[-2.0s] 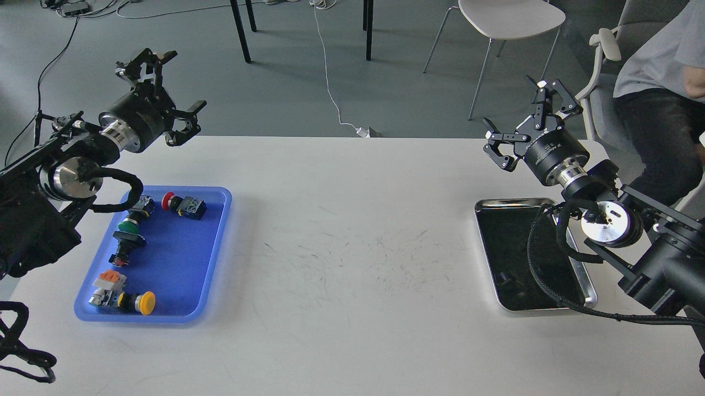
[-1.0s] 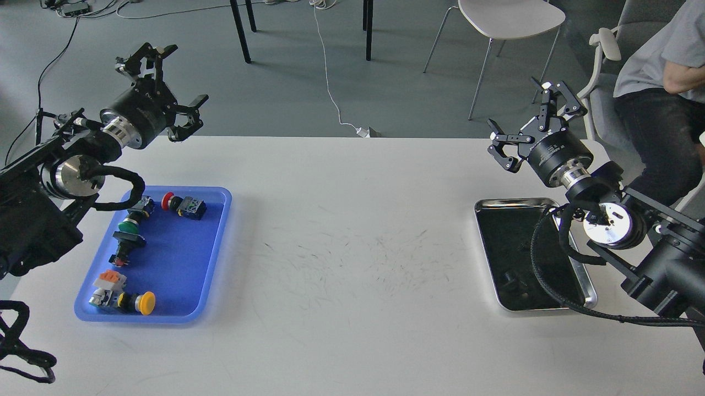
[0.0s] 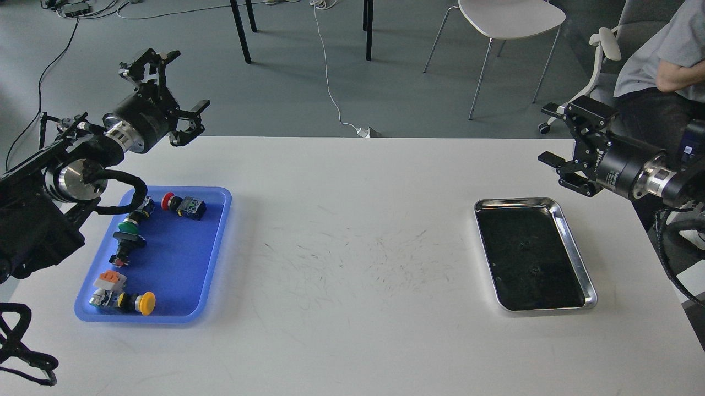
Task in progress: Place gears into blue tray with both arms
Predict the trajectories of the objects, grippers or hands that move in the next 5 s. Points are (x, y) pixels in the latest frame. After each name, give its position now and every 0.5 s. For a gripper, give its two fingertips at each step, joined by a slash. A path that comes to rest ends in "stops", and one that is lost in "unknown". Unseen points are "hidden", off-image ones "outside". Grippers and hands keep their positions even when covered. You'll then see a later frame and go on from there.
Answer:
robot's left gripper: (174, 57)/(204, 101) (177, 63)/(206, 106) (176, 63)/(206, 106) (176, 64)/(205, 107) (174, 63)/(204, 106) (172, 63)/(202, 106) (171, 63)/(201, 107) (168, 67)/(199, 109) (168, 71)/(199, 112) (164, 72)/(195, 114) (161, 77)/(192, 118)
robot's right gripper: (545, 107)/(540, 152) (551, 123)/(553, 164) (560, 113)/(565, 153) (550, 162)/(572, 189) (545, 176)/(579, 182) (548, 134)/(577, 152) (541, 148)/(574, 157) (526, 188)/(561, 178) (529, 227)/(563, 212) (521, 237)/(555, 222) (531, 251)/(563, 232)

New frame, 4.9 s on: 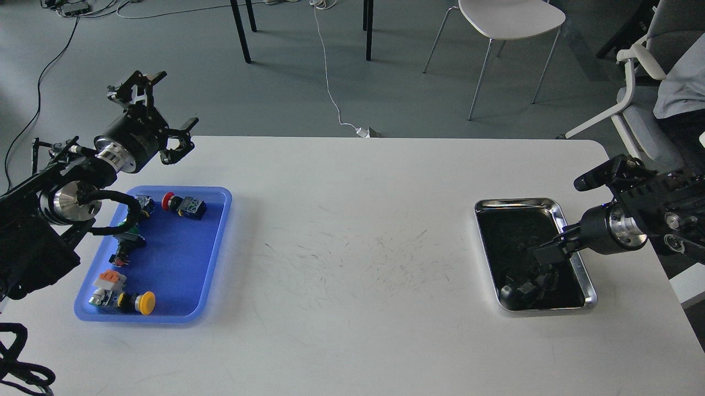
small black gear: (523, 249) (523, 249) (523, 249) (523, 249) (523, 249) (523, 249) (523, 249) (523, 249) (523, 249) (522, 248) (507, 212)
robot's left gripper: (161, 78)/(193, 119) (152, 73)/(185, 114) (148, 77)/(181, 117) (146, 75)/(179, 116) (143, 78)/(177, 118) (138, 80)/(172, 120) stops
robot's right gripper: (530, 256)/(562, 236) (512, 234)/(543, 214) (514, 244)/(543, 224) (526, 251)/(556, 232) (515, 250)/(542, 231) (512, 250)/(534, 234) (515, 255)/(534, 242) (519, 252)/(534, 241) (518, 253)/(529, 245) (523, 249)/(524, 249) (516, 222)/(516, 222)

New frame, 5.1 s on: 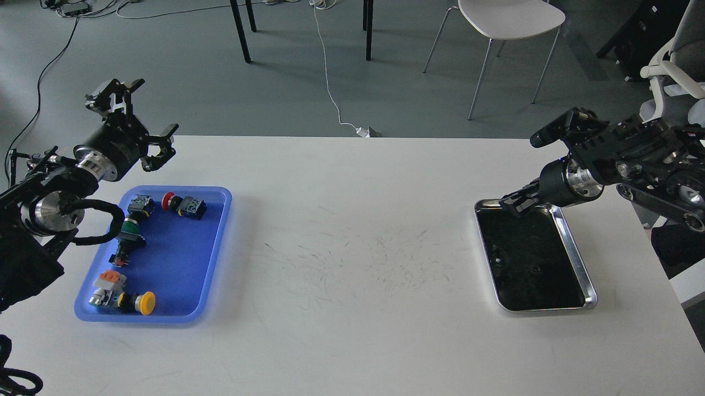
small black gear: (504, 205) (424, 164) (346, 182) (302, 209) (312, 217) (314, 240) (316, 256) (318, 270) (326, 265) stops
robot's left gripper: (139, 85)/(172, 125) (123, 80)/(158, 121) (107, 77)/(142, 118) (89, 58)/(127, 103) (76, 48)/(116, 94) (79, 40)/(120, 88) (70, 29)/(113, 80) (58, 20)/(102, 73) (55, 16)/(100, 71) (53, 16)/(98, 71) (60, 34)/(92, 89)
robot's right gripper: (511, 210)/(511, 210) (428, 164)/(428, 163) (339, 190)/(339, 190) (294, 211)/(294, 211) (314, 216)/(315, 216) (316, 241)/(316, 241) (314, 259)/(315, 259) (320, 273)/(320, 273) (323, 267)/(334, 265) (316, 242)/(338, 241) (325, 161)/(346, 178)

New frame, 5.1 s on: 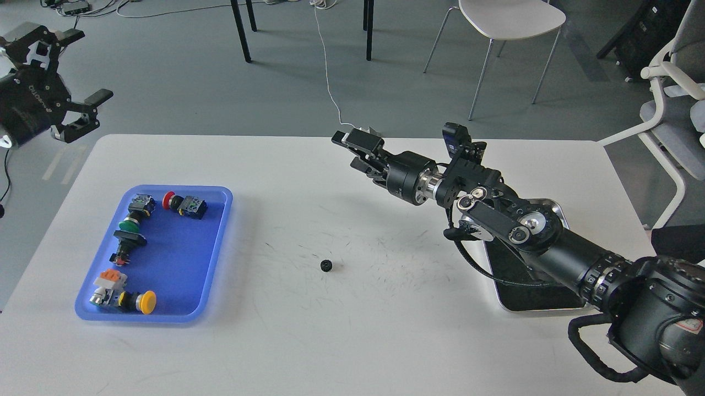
robot's left gripper: (66, 34)/(97, 89) (179, 82)/(182, 126) (249, 133)/(235, 159) (291, 167)/(263, 172) (309, 184)/(284, 175) (321, 235)/(299, 203) (337, 239)/(315, 207) (342, 274)/(325, 239) (341, 280)/(327, 246) (345, 277)/(335, 251) (345, 273)/(337, 251)
robot's right gripper: (328, 146)/(348, 168) (421, 78)/(419, 116) (499, 64)/(483, 103) (544, 54)/(521, 95) (561, 41)/(536, 83) (590, 38)/(564, 82) (610, 65)/(577, 106) (602, 87)/(566, 124) (607, 79)/(567, 116) (610, 79)/(570, 115) (612, 78)/(572, 115)

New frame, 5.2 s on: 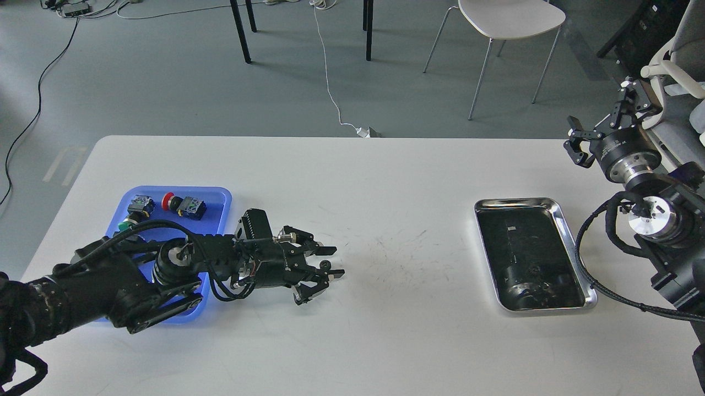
small black gear: (326, 265) (326, 265) (326, 265) (325, 265) (310, 256) (264, 237) (206, 228) (166, 245) (164, 256) (162, 263) (160, 266)
robot's left gripper: (343, 274)/(335, 254) (338, 276)/(331, 256) (329, 276)/(325, 262) (323, 269)/(322, 265) (314, 267)/(313, 265) (271, 234)/(270, 231) (209, 225)/(208, 223) (167, 248)/(166, 245) (169, 267)/(168, 264) (163, 267)/(162, 263) (162, 273)/(158, 263)

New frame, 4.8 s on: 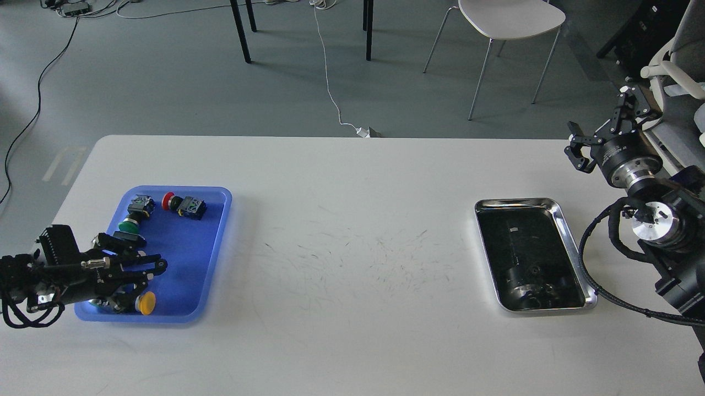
robot's left gripper: (163, 272)/(159, 262) (162, 274)/(157, 263) (163, 275)/(155, 258) (164, 239)/(150, 222) (149, 162)/(124, 151) (134, 98)/(106, 103) (116, 44)/(104, 73) (121, 38)/(117, 74) (153, 36)/(172, 79) (178, 56)/(200, 99) (190, 69)/(209, 110)
robot's right gripper: (612, 83)/(573, 120) (612, 83)/(573, 120) (612, 83)/(573, 120) (621, 79)/(582, 118) (600, 101)/(577, 145) (587, 148)/(588, 189) (599, 158)/(610, 196) (604, 133)/(612, 171) (593, 142)/(615, 171) (541, 182)/(573, 192) (520, 224)/(550, 215)

